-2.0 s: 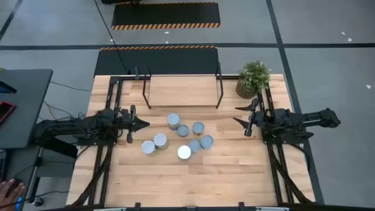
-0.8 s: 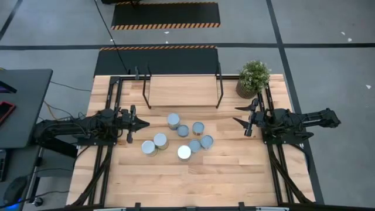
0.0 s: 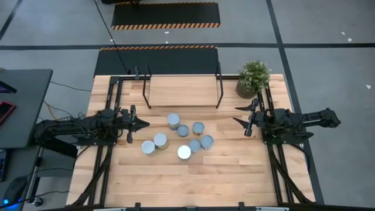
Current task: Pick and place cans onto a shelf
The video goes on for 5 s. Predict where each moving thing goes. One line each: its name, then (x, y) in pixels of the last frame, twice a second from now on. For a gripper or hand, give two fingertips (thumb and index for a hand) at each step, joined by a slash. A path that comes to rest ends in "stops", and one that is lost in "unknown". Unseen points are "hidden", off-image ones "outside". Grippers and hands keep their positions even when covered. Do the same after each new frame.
robot's left gripper: (150, 124)/(150, 125) (150, 124)/(150, 125) (149, 121)/(149, 122) (149, 120)/(148, 121) (149, 116)/(149, 117) (154, 120)/(154, 122) (158, 125)/(158, 131) (158, 131)/(159, 139) (140, 147)/(143, 155) (131, 148)/(136, 158) (136, 145)/(140, 159)
robot's right gripper: (232, 117)/(235, 108) (232, 117)/(235, 108) (232, 117)/(235, 108) (233, 116)/(235, 107) (243, 96)/(247, 89) (247, 97)/(250, 89) (242, 102)/(244, 93) (237, 106)/(239, 97) stops

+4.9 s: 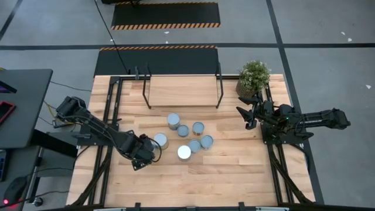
tall tin can with yellowish label: (149, 148) (149, 148) hidden hidden hidden hidden hidden (170, 79) (164, 80) stops
robot's left gripper: (134, 145)/(139, 158) (141, 145)/(145, 158) (145, 144)/(150, 157) (148, 144)/(152, 157) (143, 144)/(147, 155) (147, 115)/(152, 127) (161, 84)/(166, 95) (166, 71)/(170, 80) (160, 75)/(164, 84) (158, 75)/(163, 86) (161, 73)/(164, 85)

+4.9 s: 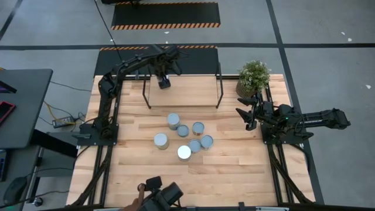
human hand: (144, 204)/(142, 186) (149, 203)/(148, 183) (153, 201)/(152, 180) (153, 199)/(151, 176) (151, 200)/(150, 176) (149, 201)/(147, 178) outside outside outside outside outside
robot's left gripper: (161, 74)/(164, 86) (167, 72)/(169, 85) (168, 67)/(170, 80) (167, 58)/(169, 71) (167, 63)/(169, 76) (163, 60)/(166, 74) (176, 82)/(177, 94) (168, 108)/(168, 121) (159, 125)/(160, 139) (141, 138)/(146, 149) (149, 140)/(153, 151)

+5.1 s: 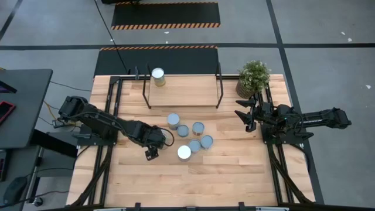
robot's left gripper: (150, 139)/(154, 150) (157, 136)/(161, 147) (156, 140)/(160, 151) (156, 140)/(160, 151) (156, 140)/(160, 151) (156, 140)/(161, 151) (158, 141)/(163, 151) (156, 141)/(161, 151) stops

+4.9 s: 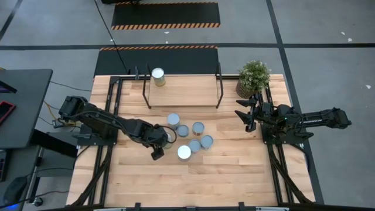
tall tin can with yellowish label: (166, 141) (166, 140) (166, 140) (166, 140) (166, 139) hidden hidden (159, 90) stops
robot's left gripper: (154, 140)/(160, 152) (158, 135)/(165, 147) (162, 134)/(169, 146) (163, 132)/(170, 144) (164, 134)/(170, 144) (155, 129)/(161, 139) (157, 98)/(164, 108) (161, 87)/(168, 96) (161, 90)/(168, 98) (160, 88)/(167, 100) (162, 82)/(168, 96)

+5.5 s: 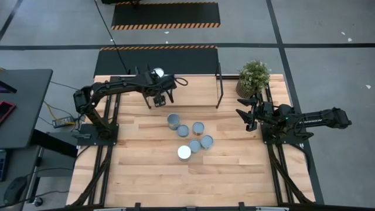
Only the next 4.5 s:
robot's left gripper: (155, 81)/(159, 95) (154, 82)/(157, 96) (162, 83)/(166, 97) (179, 106)/(181, 120) (183, 126)/(182, 142) (173, 141)/(173, 157) (181, 143)/(177, 159) (186, 148)/(183, 163) (186, 149)/(185, 162) (190, 121)/(193, 135)

